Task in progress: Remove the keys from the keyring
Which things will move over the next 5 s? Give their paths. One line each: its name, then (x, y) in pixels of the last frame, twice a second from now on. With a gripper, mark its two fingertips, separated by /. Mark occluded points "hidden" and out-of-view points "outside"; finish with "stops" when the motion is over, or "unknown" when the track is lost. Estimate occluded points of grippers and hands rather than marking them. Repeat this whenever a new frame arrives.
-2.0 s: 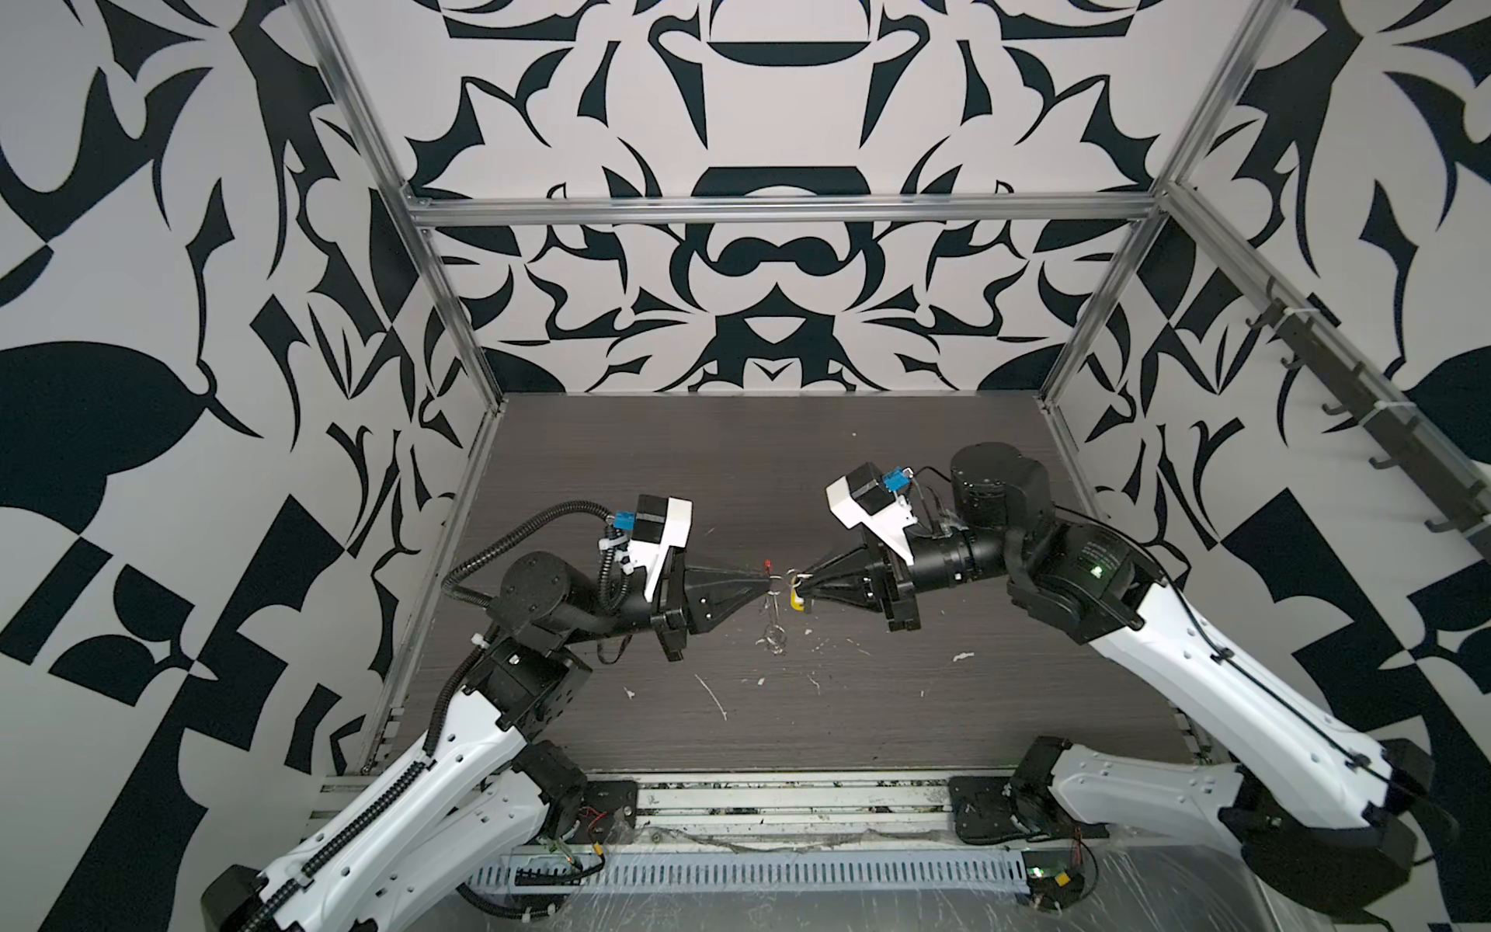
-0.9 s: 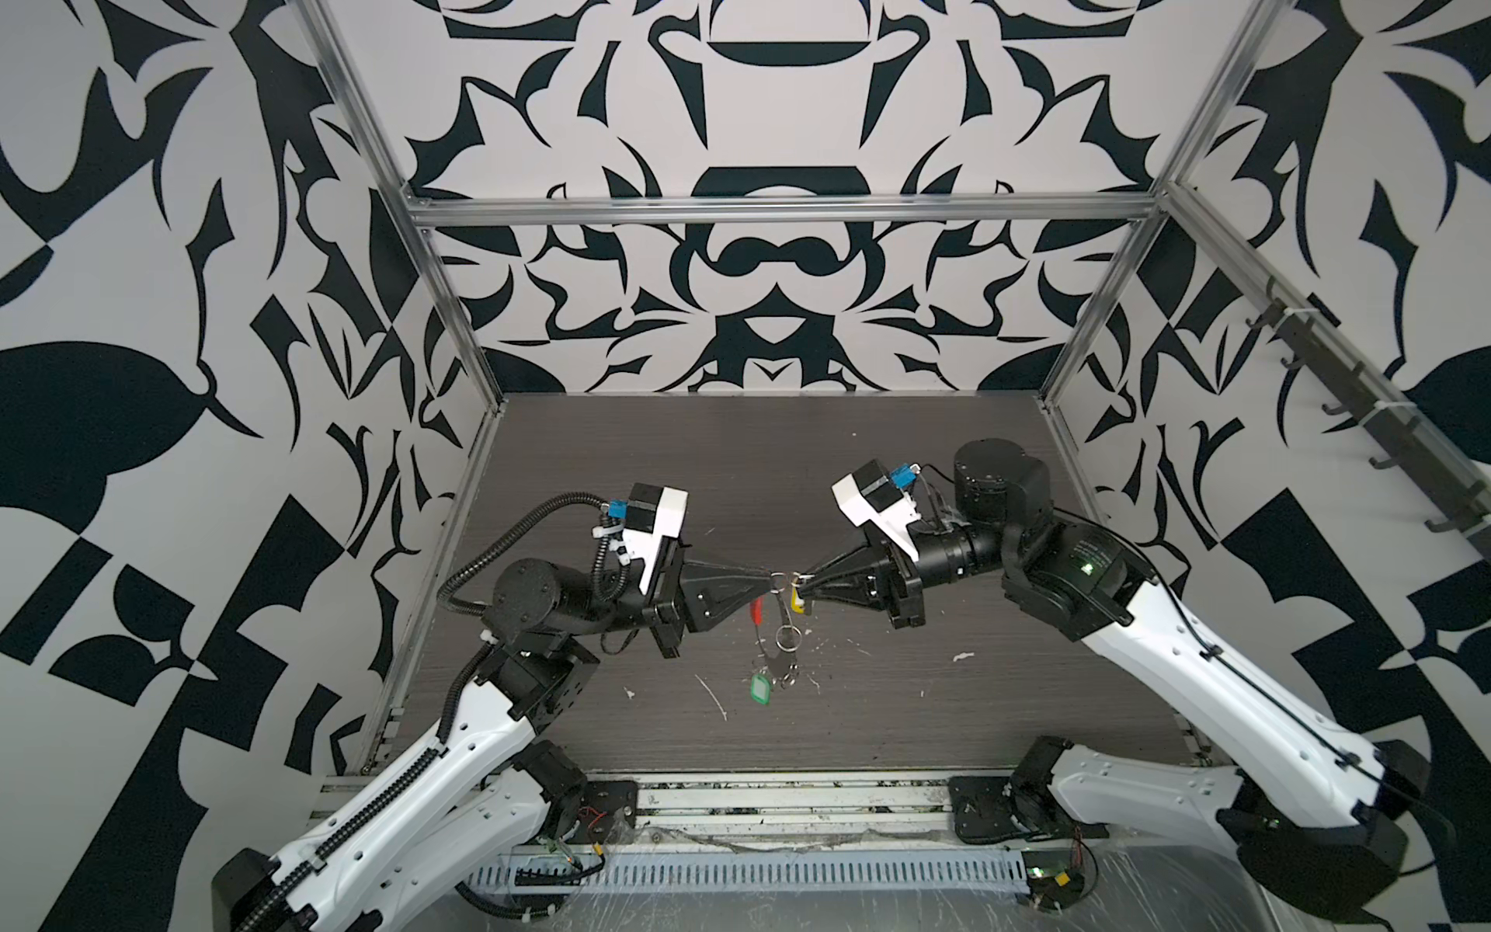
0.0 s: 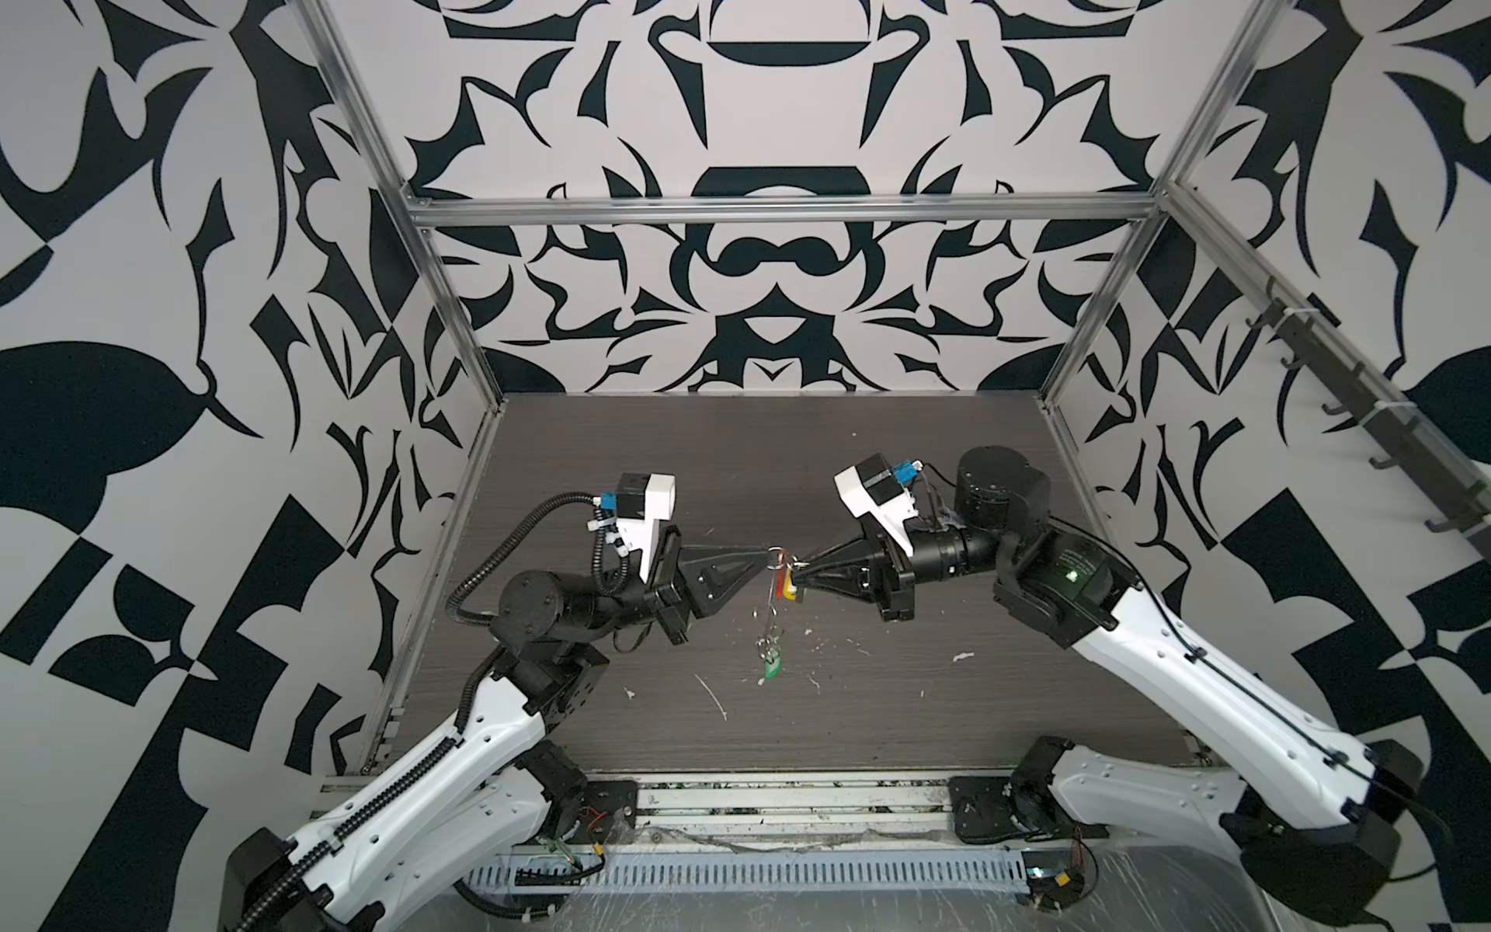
key with yellow tag: (790, 585) (764, 585) (757, 576) (745, 571) (761, 562) (760, 562) (763, 564) (766, 566) (763, 566) (765, 570) (783, 588)
key with red tag: (776, 580) (776, 550) (767, 555) (767, 548) (764, 546) (764, 549) (761, 560) (758, 566) (762, 553) (768, 548) (788, 575)
key with green tag: (771, 666) (755, 627) (760, 627) (760, 601) (759, 656) (758, 640) (759, 643) (760, 644) (757, 623) (759, 610) (778, 631)
robot's left gripper: (765, 551)/(765, 552) (761, 538)/(761, 538) (765, 530)/(765, 531) (765, 527)/(765, 527) (753, 529)/(753, 530) (753, 530)/(753, 530) (751, 530)/(751, 531) (750, 530)/(750, 531) (749, 528)/(749, 529) (730, 522)/(740, 555) (769, 551)/(781, 576)
robot's right gripper: (794, 574)/(793, 572) (768, 582)/(768, 579) (757, 573)/(757, 570) (750, 568)/(750, 562) (791, 609)/(793, 576) (779, 550)/(788, 516) (770, 550)/(774, 515) (760, 555)/(760, 537) (760, 546)/(760, 545) (772, 561)/(772, 560) (787, 580)/(787, 580)

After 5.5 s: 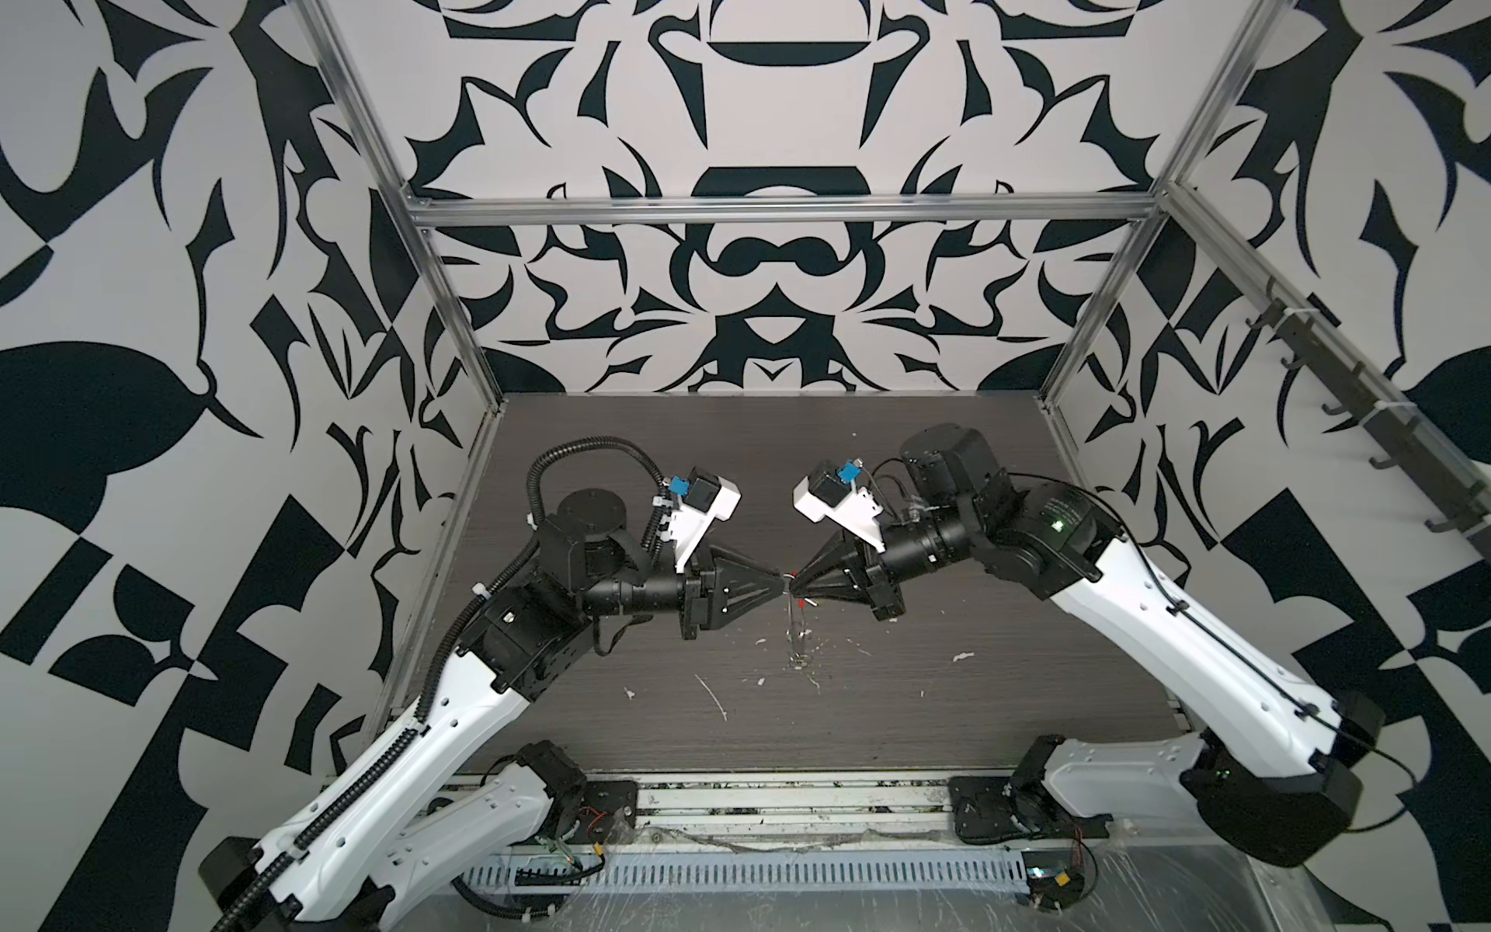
large metal keyring: (794, 620) (789, 619) (780, 602) (773, 581) (771, 585) (779, 591) (781, 596) (762, 595) (753, 591) (777, 602) (777, 608)
key with yellow tag: (801, 606) (801, 607) (796, 593) (781, 566) (767, 571) (777, 572) (782, 574) (769, 575) (771, 574) (773, 581) (777, 588)
key with red tag: (808, 601) (801, 600) (785, 576) (774, 549) (769, 562) (778, 559) (781, 558) (762, 558) (755, 547) (777, 581) (774, 582)
key with green tag: (797, 652) (789, 656) (771, 636) (753, 601) (741, 606) (786, 637) (810, 656) (758, 631) (748, 623) (800, 651) (767, 649)
robot's left gripper: (778, 577)/(783, 588) (785, 583)/(785, 584) (776, 565)/(776, 565) (773, 549)/(773, 550) (768, 543)/(768, 543) (766, 545)/(766, 545) (761, 553)/(761, 554) (763, 558)/(763, 559) (760, 557)/(761, 558) (759, 555)/(759, 556) (758, 543)/(767, 568)
robot's right gripper: (792, 591)/(792, 590) (792, 591)/(792, 591) (786, 592)/(786, 570) (783, 576)/(785, 555) (771, 571)/(771, 570) (756, 577)/(756, 574) (801, 591)/(806, 559) (768, 564)/(773, 539) (765, 557)/(766, 551) (765, 560)/(765, 559) (779, 575)/(779, 575)

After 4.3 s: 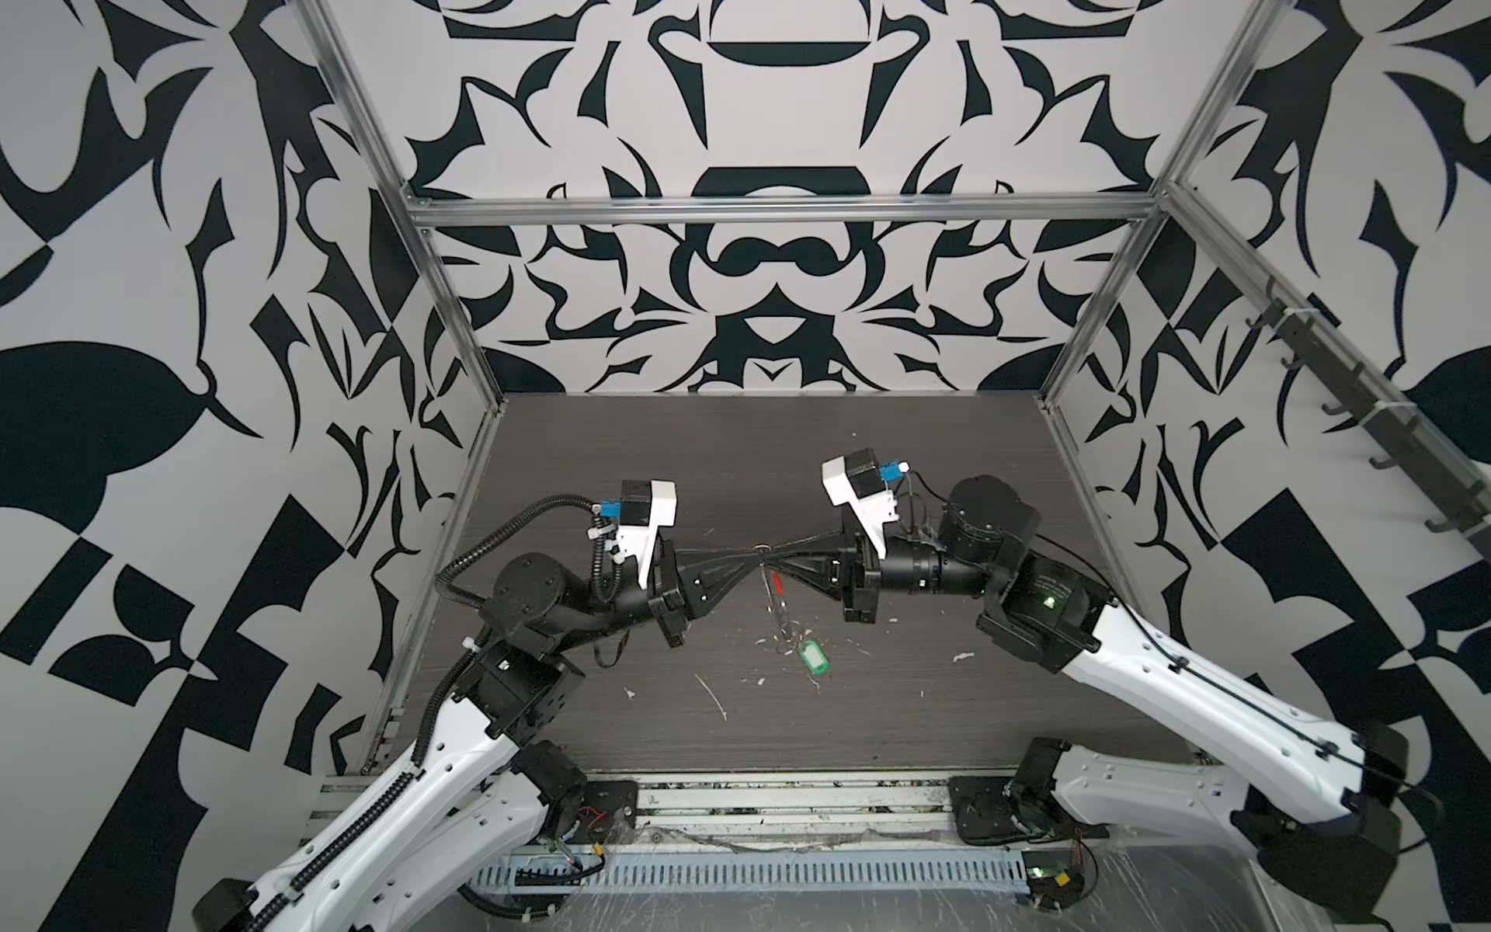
key with green tag: (813, 657) (780, 643) (748, 669) (775, 667) (766, 664) (760, 654) (768, 633) (776, 613) (765, 627) (753, 629) (770, 655)
robot's left gripper: (759, 555)/(759, 556) (748, 546)/(757, 572) (770, 560)/(779, 577) (772, 571)/(778, 583) (773, 572)/(773, 572) (766, 561)/(766, 562) (766, 552)/(767, 553) (760, 540)/(760, 541) (761, 535)/(761, 536) (760, 547)/(761, 548) (763, 552)/(763, 552)
robot's right gripper: (765, 559)/(765, 558) (775, 567)/(775, 566) (783, 588)/(783, 587) (781, 586)/(781, 585) (778, 580)/(778, 579) (779, 591)/(781, 569) (772, 584)/(773, 568) (768, 579)/(768, 577) (751, 584)/(751, 582) (779, 602)/(781, 577) (776, 562)/(779, 539)

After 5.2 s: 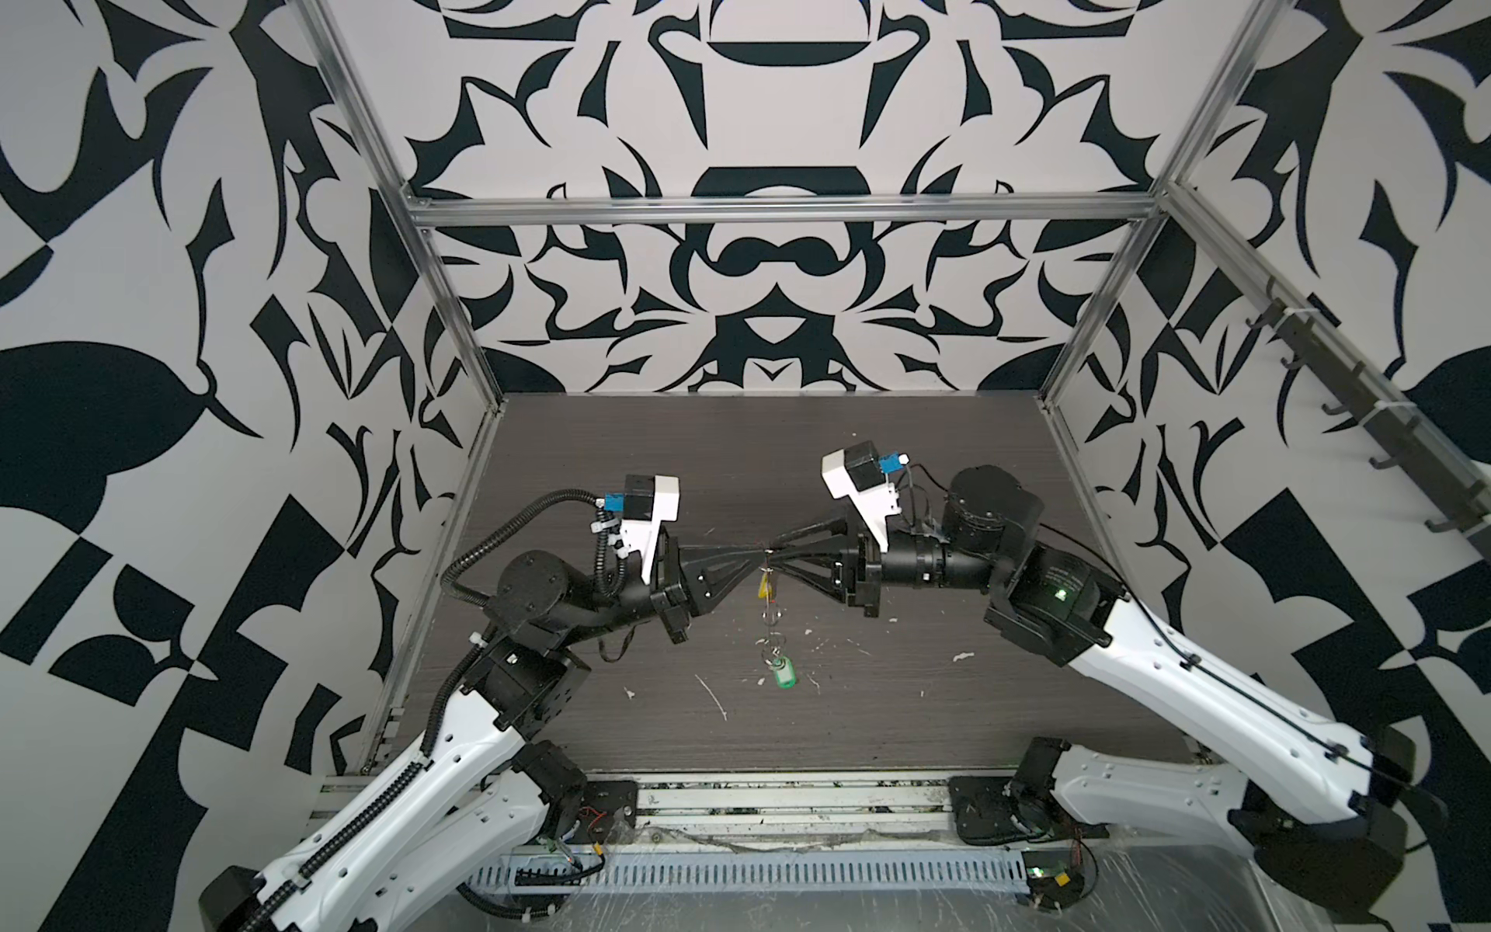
key with yellow tag: (764, 585) (778, 585) (787, 606) (803, 607) (785, 596) (771, 581) (771, 564) (771, 569) (778, 576) (784, 583) (787, 601)
key with red tag: (769, 576) (773, 576) (790, 599) (791, 603) (781, 591) (771, 583) (768, 542) (773, 558) (779, 567) (784, 576) (790, 594)
key with green tag: (783, 671) (770, 644) (787, 659) (778, 663) (775, 644) (769, 637) (768, 620) (761, 622) (764, 627) (768, 633) (771, 645)
robot's left gripper: (763, 552)/(763, 553) (763, 549)/(765, 558) (772, 558)/(779, 580) (778, 580)/(781, 589) (778, 585)/(778, 586) (765, 564)/(765, 565) (762, 547)/(762, 547) (764, 546)/(764, 546) (765, 545)/(765, 545) (759, 546)/(768, 570) (771, 562)/(777, 577)
robot's right gripper: (769, 560)/(770, 546) (770, 562)/(770, 561) (789, 586)/(789, 586) (786, 590)/(786, 589) (782, 583)/(782, 582) (781, 580)/(786, 556) (776, 572)/(780, 545) (785, 560)/(788, 532) (772, 545)/(772, 545) (779, 563)/(779, 562) (784, 582)/(784, 581)

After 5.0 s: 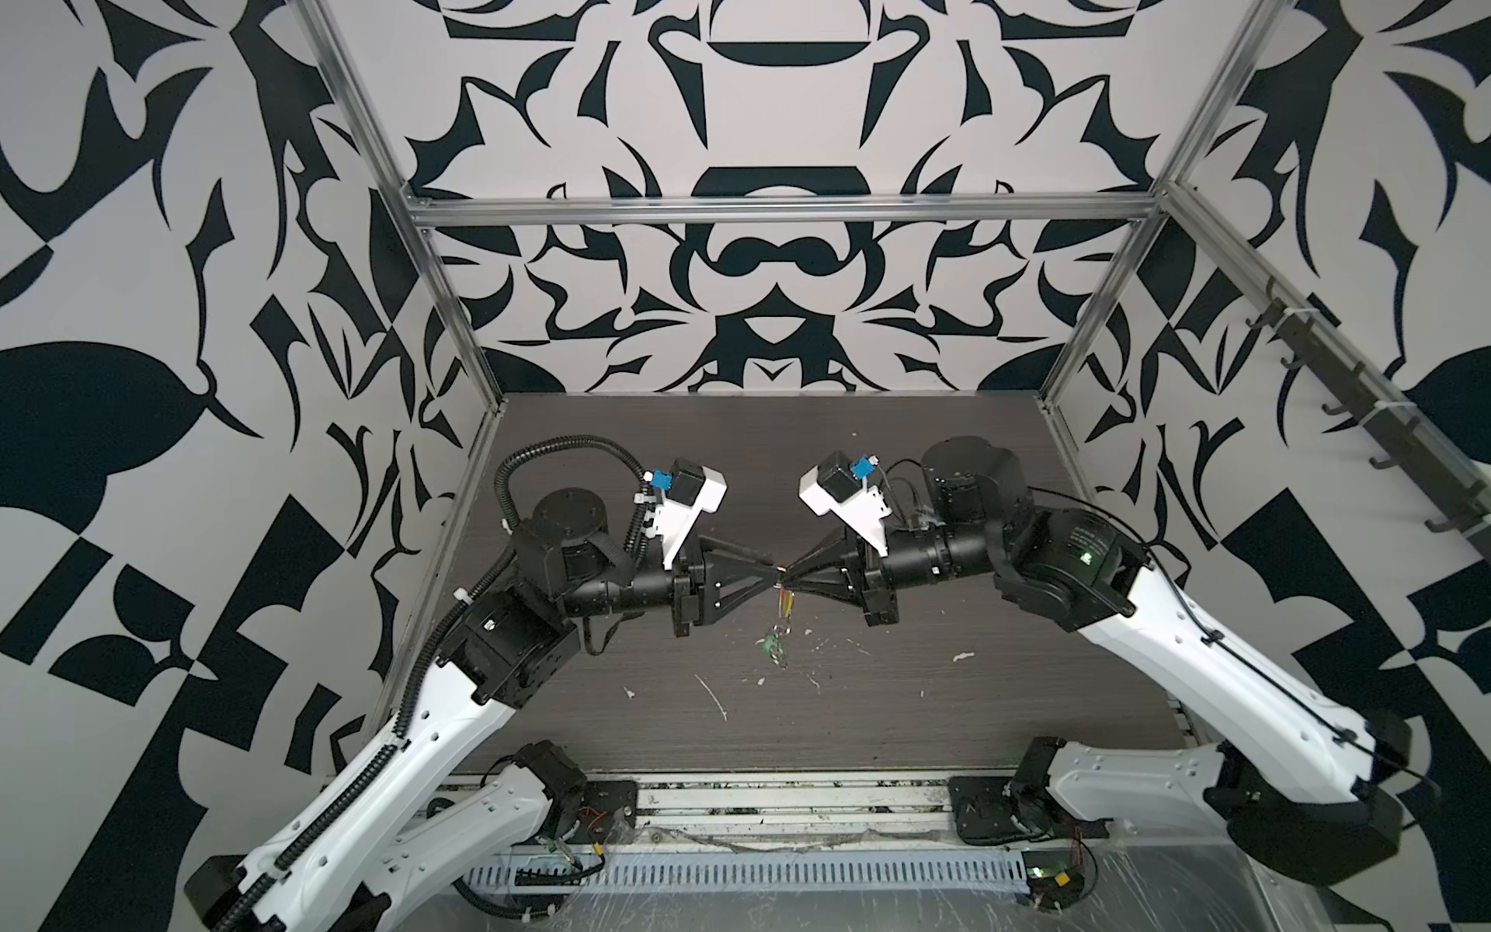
large metal keyring: (780, 608) (785, 610) (785, 608) (784, 605) (783, 601) (764, 598) (738, 596) (731, 594) (737, 596) (753, 601) (768, 598)
key with yellow tag: (787, 601) (787, 603) (785, 599) (782, 588) (778, 578) (763, 580) (757, 569) (751, 569) (753, 573) (764, 582) (762, 588)
key with red tag: (790, 594) (780, 589) (769, 592) (772, 582) (776, 573) (763, 572) (724, 555) (719, 553) (729, 563) (760, 580) (764, 583)
key with green tag: (771, 645) (785, 648) (769, 638) (775, 637) (780, 636) (744, 643) (680, 655) (694, 634) (709, 646) (736, 657) (762, 632)
robot's left gripper: (771, 562)/(777, 577) (777, 576)/(777, 577) (776, 572)/(776, 572) (772, 565)/(772, 565) (772, 560)/(772, 561) (767, 552)/(767, 553) (766, 542)/(766, 542) (762, 531)/(762, 532) (757, 545)/(757, 545) (760, 554)/(760, 554) (766, 564)/(766, 564)
robot's right gripper: (784, 582)/(784, 581) (784, 585)/(784, 584) (783, 585)/(786, 563) (793, 590)/(797, 563) (788, 575)/(788, 571) (780, 577)/(780, 576) (763, 567)/(763, 567) (753, 556)/(753, 556) (759, 571)/(759, 570) (769, 595)/(773, 576) (796, 592)/(801, 562)

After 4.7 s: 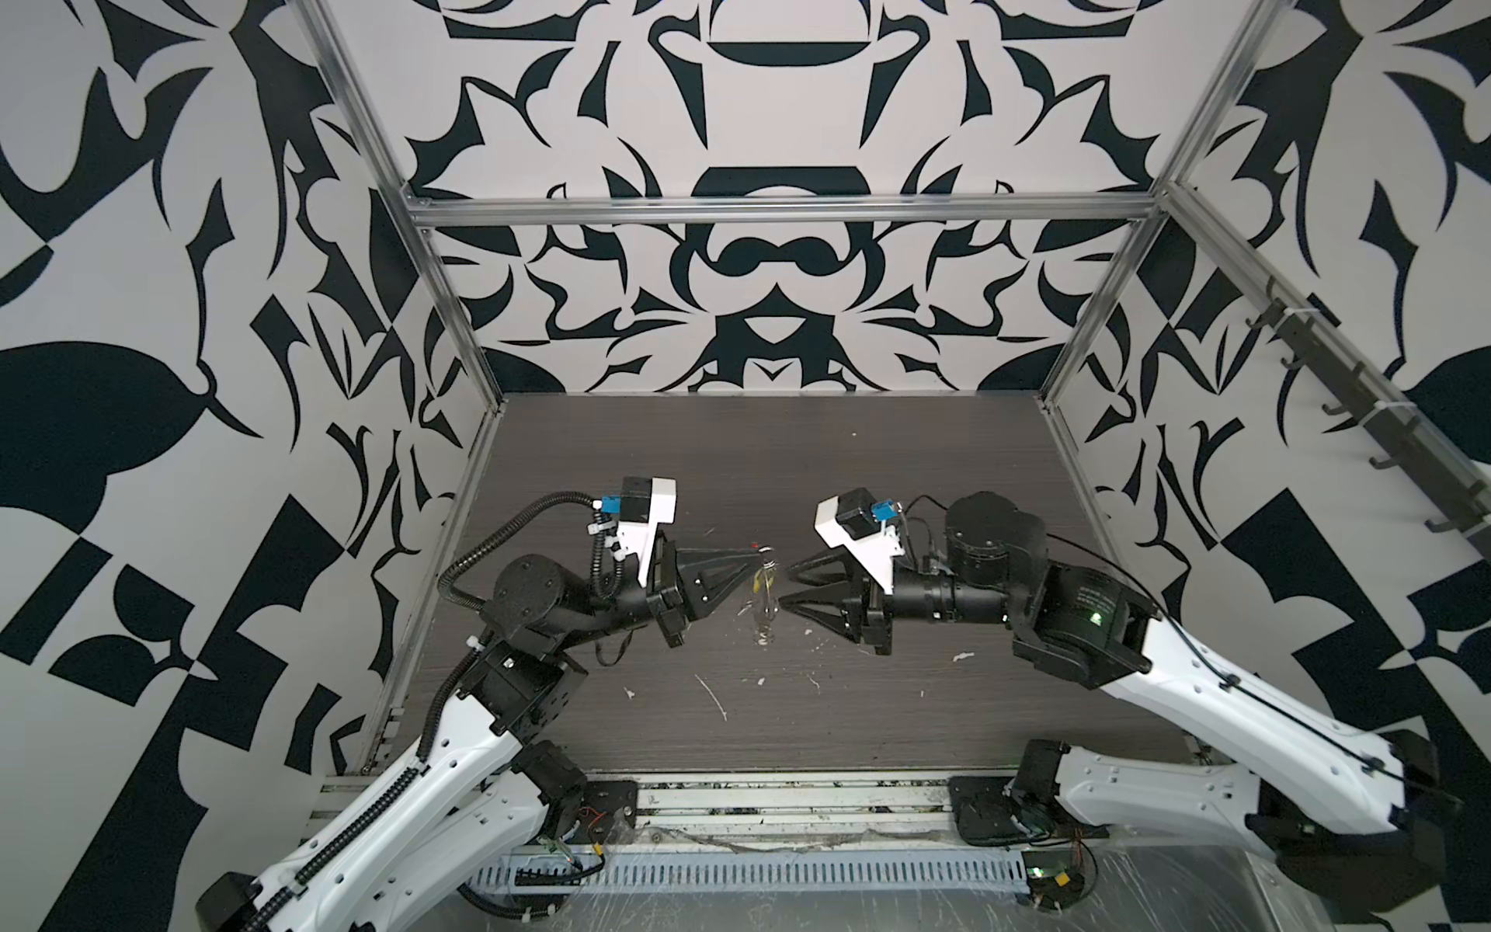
key with red tag: (767, 578) (762, 587) (748, 601) (734, 613) (742, 608) (752, 600) (762, 593) (750, 589) stops
key with green tag: (762, 634) (762, 631) (754, 642) (750, 659) (764, 651) (776, 642) (787, 633) (745, 657) (744, 671) (766, 649) (769, 626)
robot's right gripper: (781, 602)/(786, 575) (789, 586)/(794, 554) (775, 576)/(776, 567) stops

